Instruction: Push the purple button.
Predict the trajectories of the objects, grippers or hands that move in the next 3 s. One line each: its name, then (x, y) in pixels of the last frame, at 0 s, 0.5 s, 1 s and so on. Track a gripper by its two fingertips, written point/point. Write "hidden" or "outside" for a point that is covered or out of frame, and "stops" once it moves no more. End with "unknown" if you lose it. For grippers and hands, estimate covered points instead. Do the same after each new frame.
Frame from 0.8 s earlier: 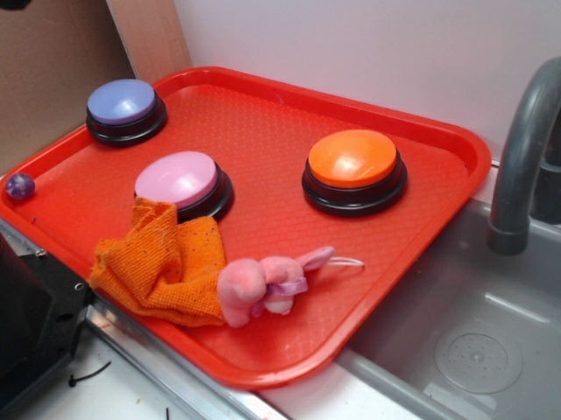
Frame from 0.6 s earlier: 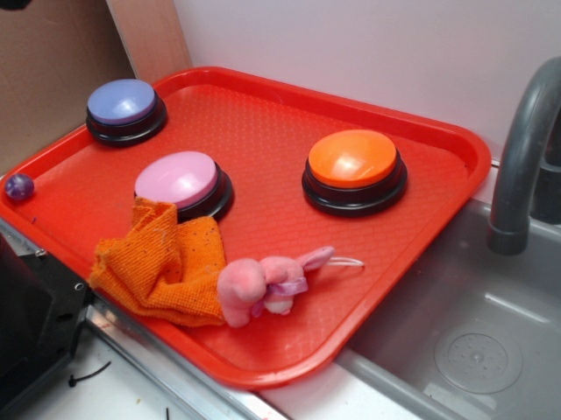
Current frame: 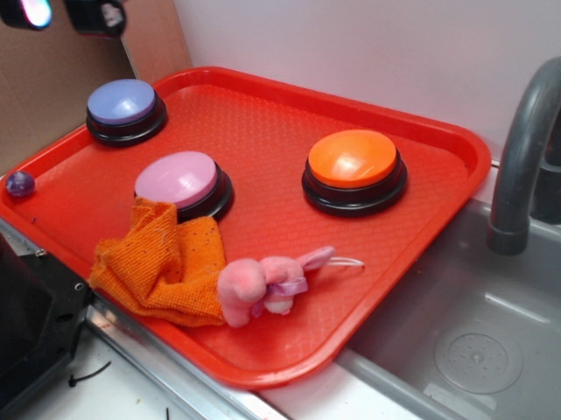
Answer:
robot's right gripper: (64, 31)/(124, 36) (130, 50)/(190, 46) (109, 78)/(165, 74) (96, 96)/(152, 93) (105, 99)/(160, 99) (104, 97)/(159, 97) (92, 71)/(149, 73)

